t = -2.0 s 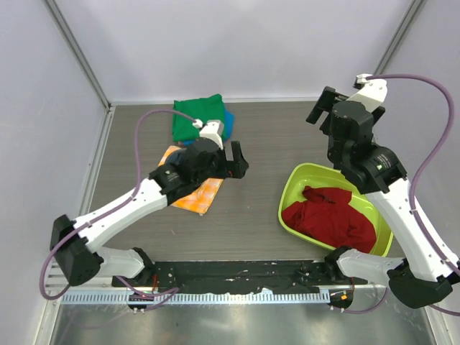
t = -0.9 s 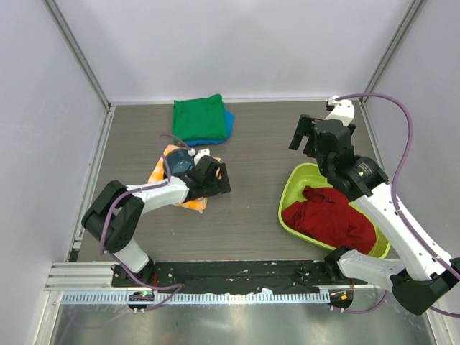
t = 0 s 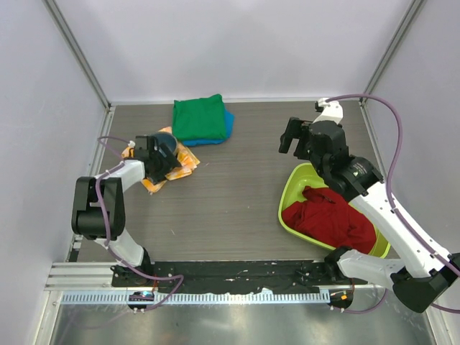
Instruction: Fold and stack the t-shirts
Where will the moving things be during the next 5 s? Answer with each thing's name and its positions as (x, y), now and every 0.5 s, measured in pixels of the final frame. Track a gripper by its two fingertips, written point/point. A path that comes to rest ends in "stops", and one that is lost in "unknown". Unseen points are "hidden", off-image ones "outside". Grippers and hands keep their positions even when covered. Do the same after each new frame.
orange checkered cloth: (161, 160) (155, 147) (150, 141) (145, 135) (141, 131) stops
dark blue bowl: (162, 147) (153, 135) (149, 129) (144, 123) (142, 119) stops
red t-shirt: (330, 219) (330, 219) (330, 219) (330, 219) (330, 219) (330, 219) (330, 219) (332, 217) (297, 135) (238, 166) (226, 210)
robot's left gripper: (166, 178)/(180, 165) (155, 165)/(166, 150) (141, 154)/(150, 140) (127, 147)/(135, 133) (142, 168)/(148, 153) (182, 169)/(193, 158) (192, 187)/(205, 179) (190, 190)/(204, 183) (188, 189)/(202, 182) (183, 189)/(197, 181) (185, 191)/(199, 183)
robot's right gripper: (282, 138)/(310, 141) (276, 144)/(304, 146) (268, 149)/(296, 149) (261, 153)/(289, 152) (264, 154)/(293, 153) (289, 183)/(316, 190) (292, 208)/(315, 218) (307, 210)/(308, 211) (298, 116)/(301, 118) (219, 159)/(222, 158) (245, 182)/(273, 181)

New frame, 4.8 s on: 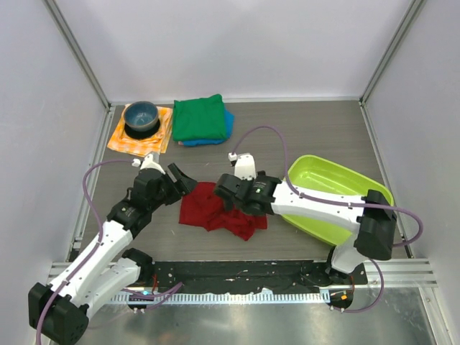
lime green plastic tub: (334, 205) (334, 205) (334, 204) (345, 198) (355, 179) (361, 158) (361, 147) (359, 140) (356, 134) stops
red t-shirt: (224, 210) (230, 209) (238, 206) (242, 205) (242, 205) (241, 206) (240, 207) (239, 207) stops
robot's left gripper: (182, 189)/(196, 181) (200, 200)/(215, 194) (221, 205)/(235, 201) (232, 201)/(232, 201) (226, 200)/(226, 200) (222, 202)/(222, 202) (221, 201)/(221, 201) (220, 203)/(221, 203) (217, 202)/(217, 202) stops
robot's right gripper: (233, 199)/(258, 195) (285, 170)/(312, 177) (282, 178)/(307, 184) (289, 179)/(302, 183) (317, 150)/(319, 150) (331, 122)/(332, 124) (342, 112)/(345, 116) (345, 72)/(353, 90) (331, 58)/(352, 76) (332, 161)/(356, 175) (328, 185)/(349, 198)

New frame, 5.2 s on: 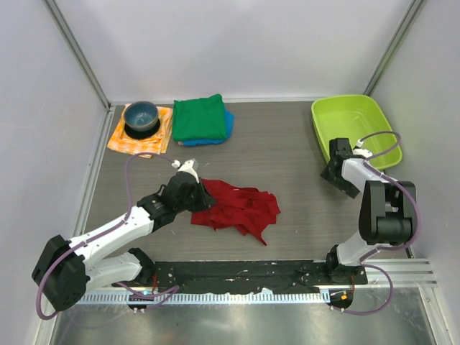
lime green plastic tub: (356, 134) (356, 126) stops
red t-shirt: (236, 208) (230, 207) (223, 210) (218, 213) (219, 213) (223, 213) (246, 216) (269, 219) stops
robot's left gripper: (214, 201)/(215, 201) (212, 200)/(212, 200) (193, 209)/(213, 204) (165, 206)/(186, 196) (160, 212)/(182, 201) (161, 213)/(183, 202) (172, 209)/(193, 199) (173, 206)/(194, 197) (206, 206)/(226, 201) (231, 206)/(239, 205) (217, 213)/(235, 211)
robot's right gripper: (332, 181)/(352, 195) (322, 161)/(342, 174) (259, 174)/(285, 174) (212, 201)/(234, 192) (197, 205)/(218, 193) (214, 192)/(215, 192) (241, 95)/(243, 94) (277, 152)/(312, 150) (278, 169)/(308, 167) (276, 174)/(304, 173) (273, 177)/(301, 175)

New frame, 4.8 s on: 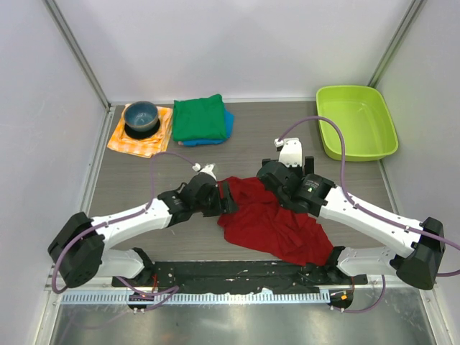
red t-shirt: (272, 219) (272, 219) (272, 219) (268, 219) (258, 220) (242, 200) (229, 173) (223, 162) (224, 163) (246, 155) (226, 190)
robot's left gripper: (223, 211)/(238, 208) (216, 219)/(229, 218) (224, 220)/(224, 220) (207, 193)/(207, 193) (179, 206)/(179, 206) (173, 205)/(173, 205) (153, 153)/(153, 153) (119, 136)/(119, 136) (139, 118)/(139, 118) (202, 179)/(202, 179) (264, 243)/(279, 256)
robot's right gripper: (274, 176)/(302, 175) (272, 177)/(300, 176) (271, 180)/(299, 178) (270, 202)/(296, 200) (273, 242)/(292, 237) (282, 227)/(283, 226) (288, 135)/(289, 135) (310, 122)/(311, 122) (296, 132)/(296, 132) (270, 86)/(270, 86) (187, 165)/(210, 150)

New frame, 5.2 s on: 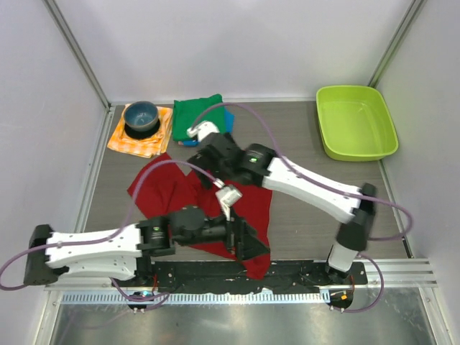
red t-shirt: (214, 206) (214, 206) (214, 206) (214, 206) (214, 206) (215, 206) (222, 201) (246, 178) (245, 180) stops
robot's left gripper: (258, 232)/(270, 247) (179, 191)/(201, 195) (170, 202)/(198, 203) (183, 196)/(207, 192) (172, 188)/(192, 177) (171, 190)/(191, 178) (166, 183)/(185, 169) (167, 179)/(185, 164) (175, 181)/(189, 168) (177, 161)/(190, 150) (186, 156)/(194, 150)
robot's right gripper: (206, 175)/(228, 158) (240, 166)/(266, 157) (243, 159)/(262, 155) (238, 168)/(251, 166) (243, 175)/(255, 173) (248, 173)/(249, 173) (259, 161)/(259, 161) (286, 131)/(286, 131) (288, 160)/(294, 160) (272, 158)/(297, 161) (276, 162)/(301, 165)

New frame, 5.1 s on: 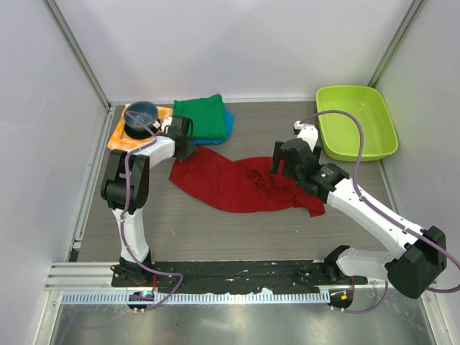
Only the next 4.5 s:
red t-shirt: (244, 183) (245, 188) (246, 195) stops
robot's left gripper: (187, 156)/(192, 152) (185, 179)/(186, 179) (176, 191)/(193, 180) (174, 184)/(188, 174) (169, 180)/(181, 171) (175, 173)/(177, 172) (173, 182)/(173, 182) stops
robot's right gripper: (276, 163)/(301, 166) (274, 164)/(299, 167) (275, 164)/(299, 166) (276, 165)/(301, 168) (276, 168)/(300, 170) (276, 170)/(301, 172) (284, 171)/(307, 174) (291, 169)/(311, 172) (298, 174)/(306, 175) (301, 175)/(301, 175)

